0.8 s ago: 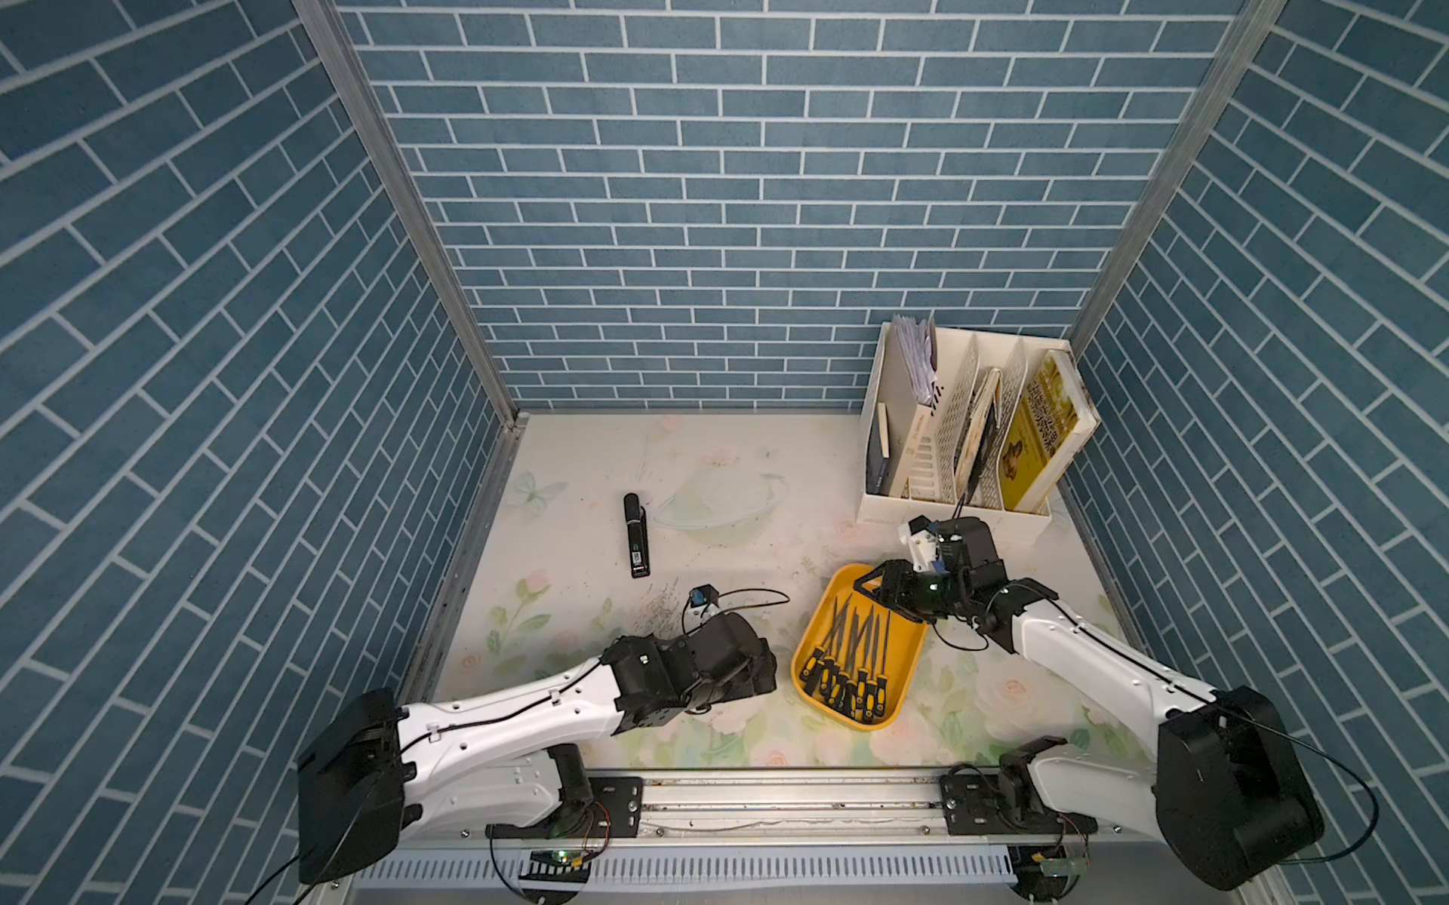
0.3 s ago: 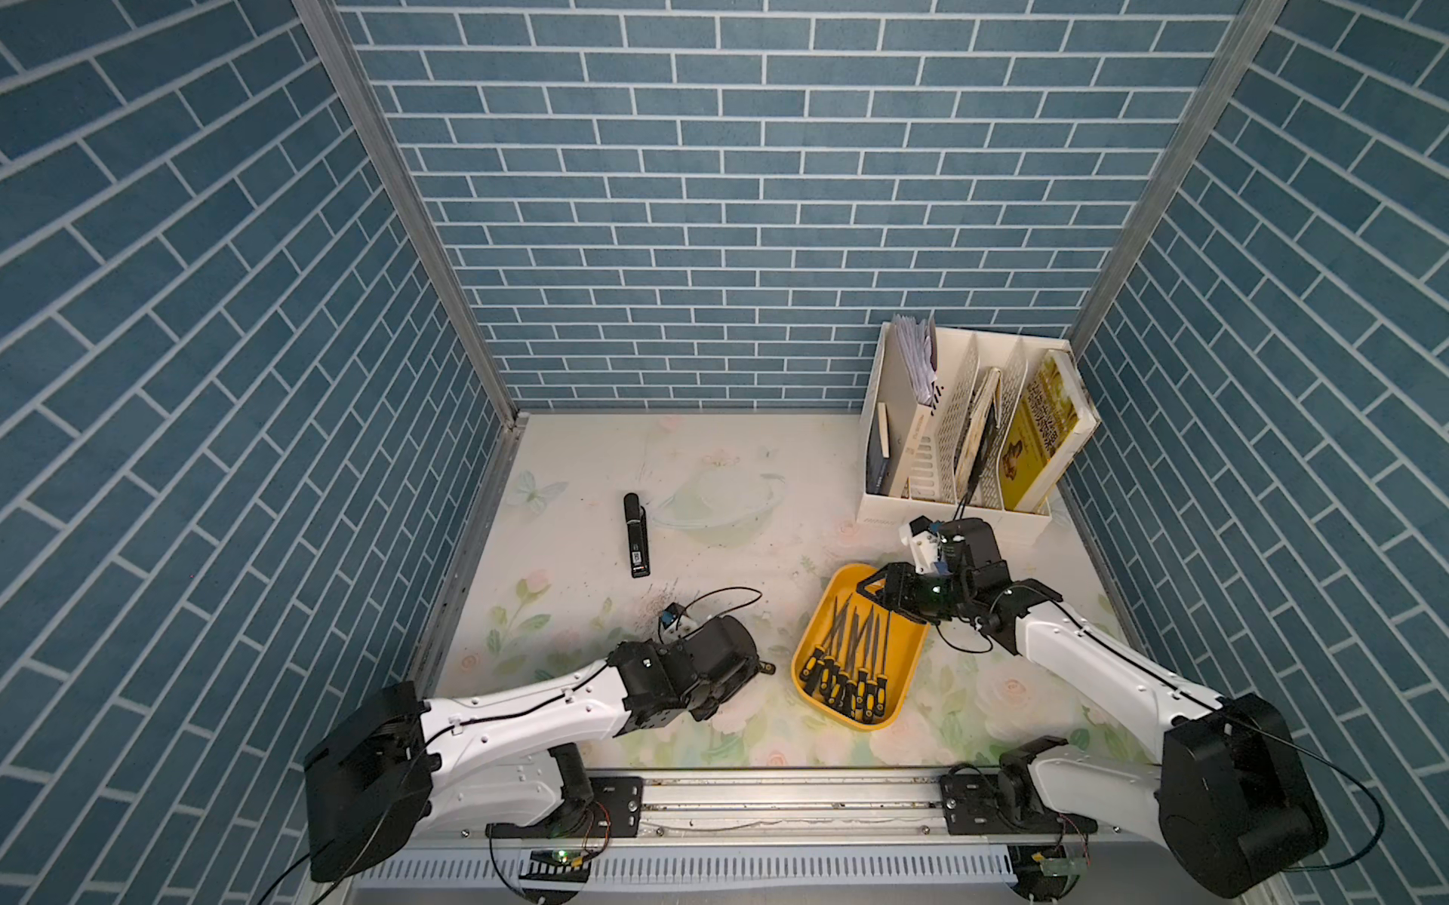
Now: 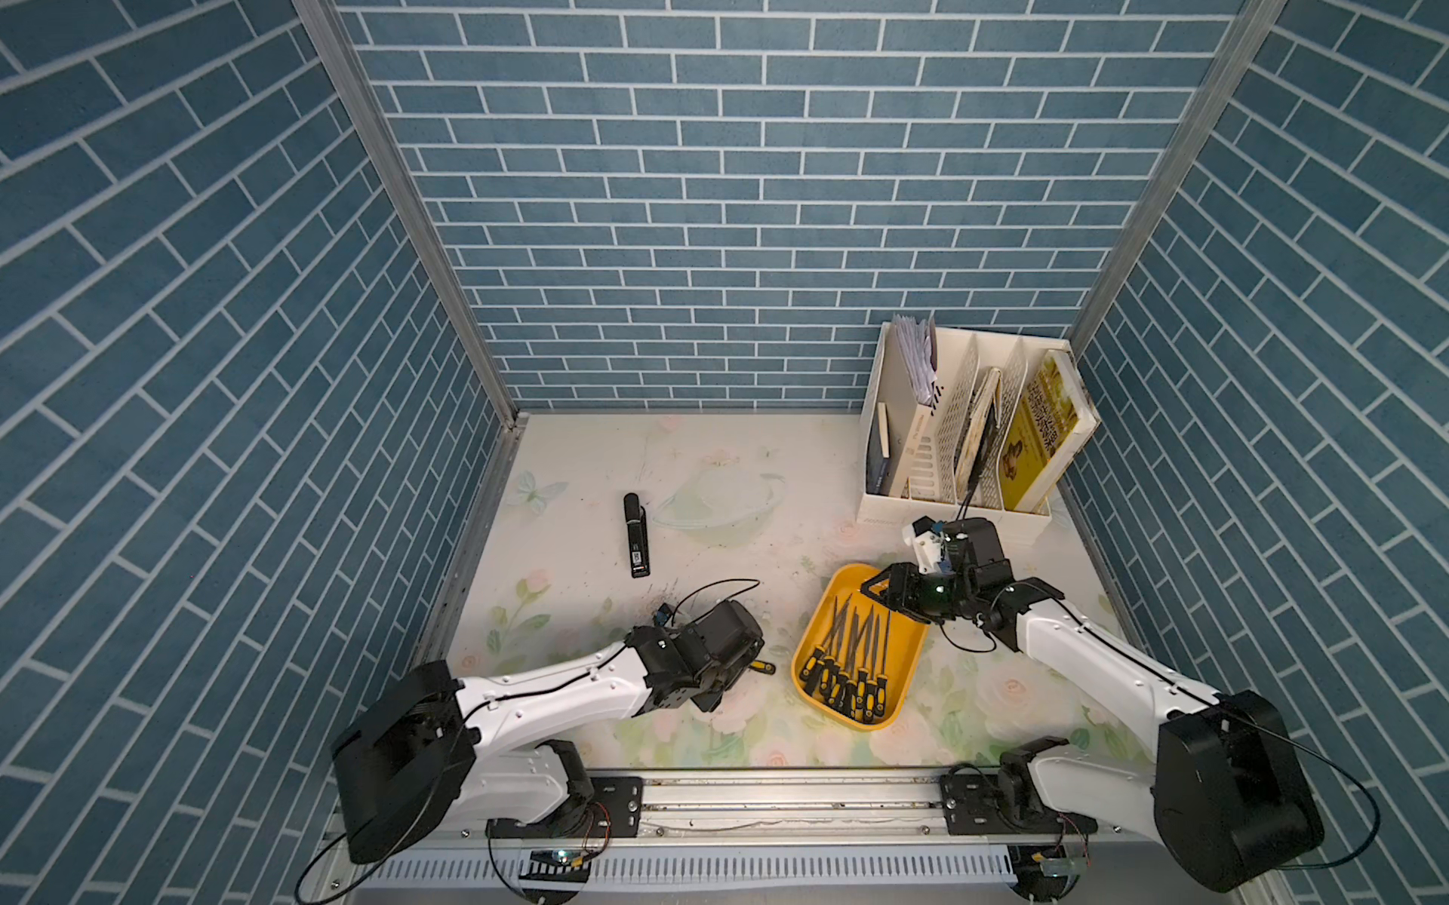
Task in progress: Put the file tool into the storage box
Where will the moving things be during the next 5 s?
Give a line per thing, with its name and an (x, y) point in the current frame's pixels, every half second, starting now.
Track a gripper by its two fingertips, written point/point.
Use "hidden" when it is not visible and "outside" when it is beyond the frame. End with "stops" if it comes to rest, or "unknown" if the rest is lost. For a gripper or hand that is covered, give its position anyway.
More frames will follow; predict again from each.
file tool with black and yellow handle: (727, 658) (727, 658) (727, 658) (727, 658) (726, 657) (725, 652) (754, 621) (852, 610) (873, 644) (874, 660) (874, 663)
robot's left gripper: (723, 679)/(748, 647) (719, 672)/(742, 643) (640, 618)/(665, 582) (620, 620)/(653, 590) (612, 619)/(645, 591) (606, 616)/(638, 590) (597, 587)/(629, 562) (603, 603)/(635, 580) (611, 619)/(640, 598) stops
robot's right gripper: (863, 588)/(880, 596) (859, 589)/(876, 595) (774, 642)/(790, 621) (753, 677)/(763, 648) (755, 676)/(761, 654) (752, 669)/(755, 660) (774, 640)/(780, 634) (849, 632)/(857, 634) (861, 672)/(868, 677) (864, 691)/(871, 695) (860, 684)/(877, 696)

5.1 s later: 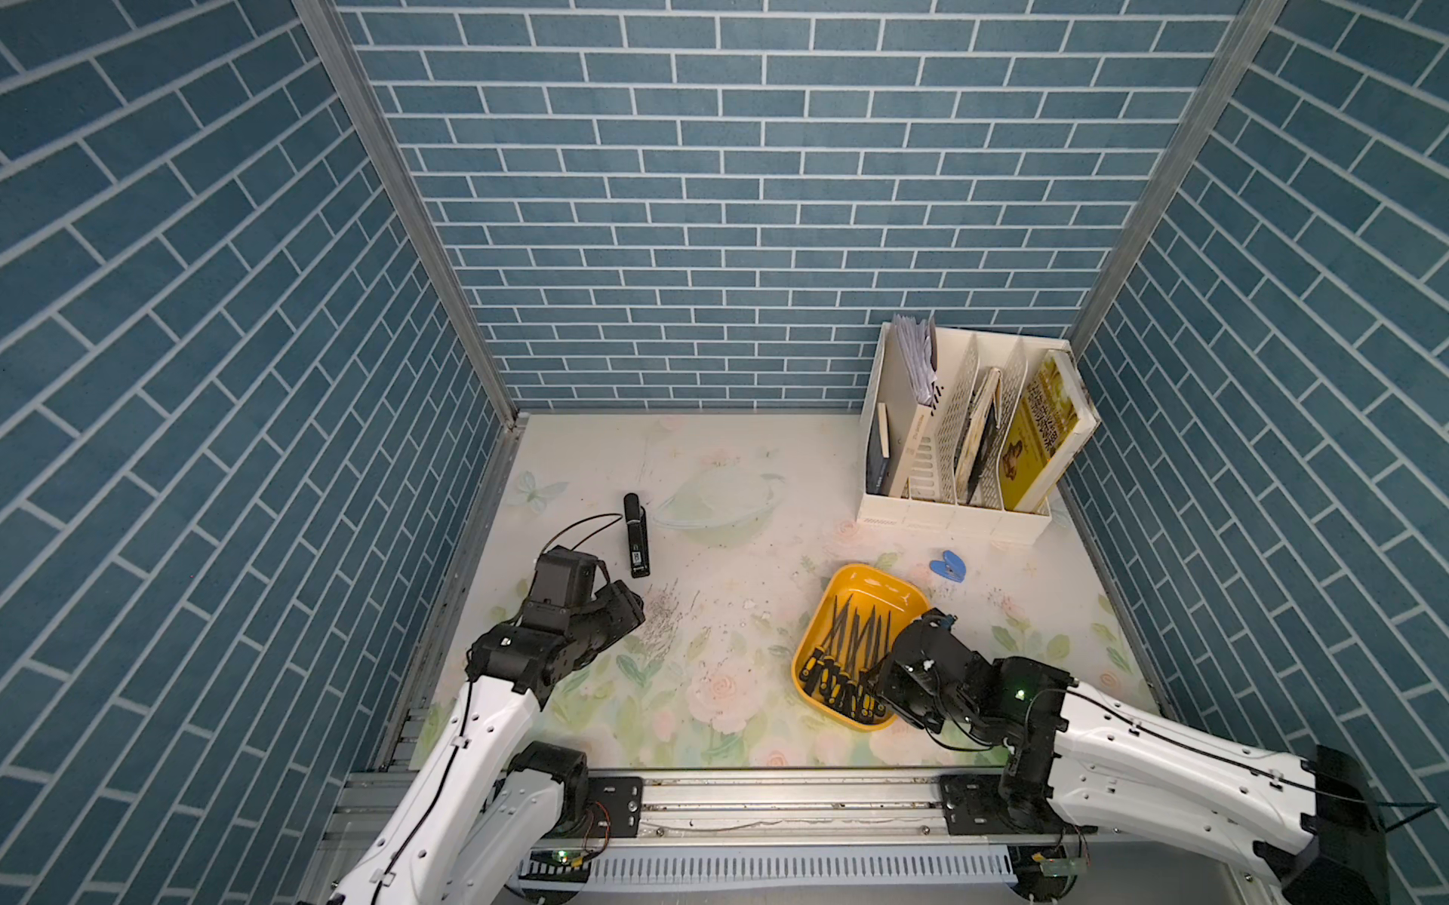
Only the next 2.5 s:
robot's left gripper: (611, 623)/(641, 601) (590, 589)/(643, 560) (533, 567)/(590, 537) (521, 567)/(579, 541) (537, 547)/(594, 530) (540, 538)/(598, 523)
robot's right gripper: (862, 679)/(880, 692) (937, 529)/(993, 544) (988, 544)/(1055, 555) (960, 542)/(1022, 547) (961, 533)/(1021, 537) (960, 530)/(1019, 533)

